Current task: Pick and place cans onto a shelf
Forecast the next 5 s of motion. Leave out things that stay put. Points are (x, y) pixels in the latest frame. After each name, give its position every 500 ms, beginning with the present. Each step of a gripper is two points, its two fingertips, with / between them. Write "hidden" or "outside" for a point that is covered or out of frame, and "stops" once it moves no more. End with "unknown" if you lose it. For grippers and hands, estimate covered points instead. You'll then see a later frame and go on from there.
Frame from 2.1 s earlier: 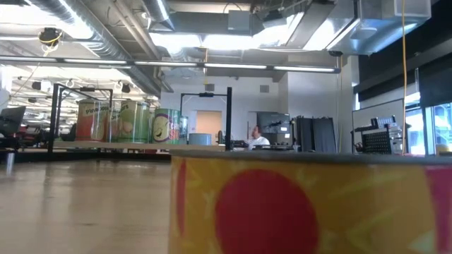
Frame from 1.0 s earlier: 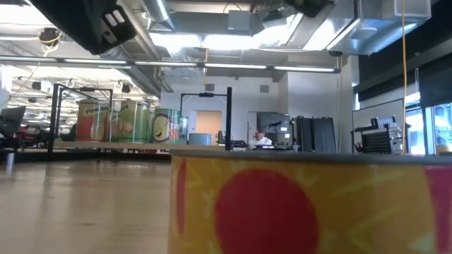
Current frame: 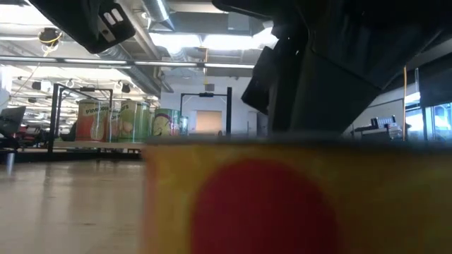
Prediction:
short yellow can with red dots: (308, 210) (275, 216) (255, 190) (243, 143) (232, 96) (214, 69) (193, 56) (186, 77) (187, 94) stops
robot's left gripper: (79, 30)/(79, 30) (84, 20)/(84, 20) (84, 20)/(84, 20) (85, 20)/(85, 19) (85, 18)/(85, 18) outside outside (124, 15)/(124, 15) (144, 38)/(144, 37) (156, 43)/(156, 42) (154, 46)/(153, 44)
robot's right gripper: (308, 148)/(282, 165) (301, 80)/(271, 120) (316, 67)/(283, 118) (319, 178)/(282, 206) (244, 177)/(243, 179) (215, 48)/(215, 50) (193, 35)/(194, 37) (188, 85)/(189, 86) (192, 95)/(192, 95) stops

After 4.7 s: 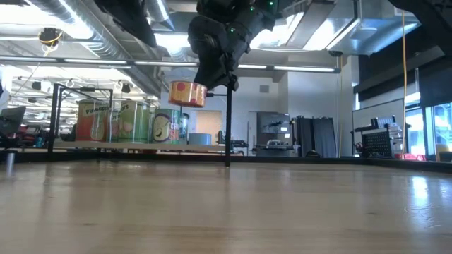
short yellow can with red dots: (188, 94) (186, 96) (193, 81) (197, 100) (199, 106) stops
robot's right gripper: (192, 94)/(192, 95) (192, 97)/(193, 97) (198, 75)/(199, 75) (201, 99)/(202, 100) stops

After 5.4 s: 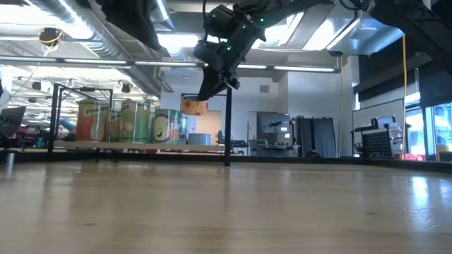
short yellow can with red dots: (195, 106) (195, 106) (195, 106) (194, 105) (193, 104) (194, 115) (196, 132) (199, 135) stops
robot's left gripper: (159, 47)/(157, 46) (168, 68)/(166, 70) (177, 75)/(174, 76) (188, 93)/(185, 95) (194, 92)/(191, 93) (193, 93)/(191, 94) (193, 93)/(191, 94) (190, 78)/(189, 78) (174, 38)/(174, 38) (135, 7)/(135, 7) outside
robot's right gripper: (199, 99)/(201, 101) (199, 99)/(200, 100) (199, 99)/(201, 100) (196, 98)/(198, 99) (196, 97)/(198, 98) (195, 96)/(197, 98) (194, 96)/(197, 97) (194, 79)/(196, 81) (213, 47)/(213, 47) (256, 3)/(256, 3) outside

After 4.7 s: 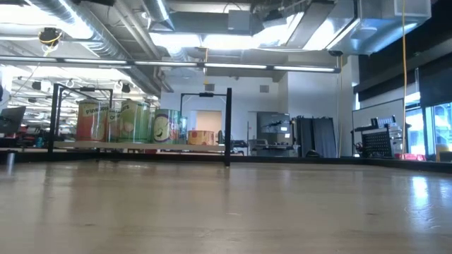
robot's left gripper: (118, 5)/(118, 5) outside outside outside (81, 12)/(81, 12) (109, 23)/(109, 23) (123, 54)/(123, 54) (128, 69)/(128, 69) (128, 67)/(128, 67) (128, 70)/(128, 70) (127, 77)/(127, 77)
robot's right gripper: outside outside outside outside outside outside outside outside (386, 1)/(386, 1) (368, 35)/(368, 35) (365, 49)/(365, 50)

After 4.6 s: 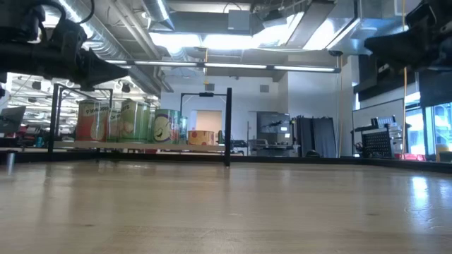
robot's right gripper: (366, 41)/(366, 41) (366, 54)/(364, 55) stops

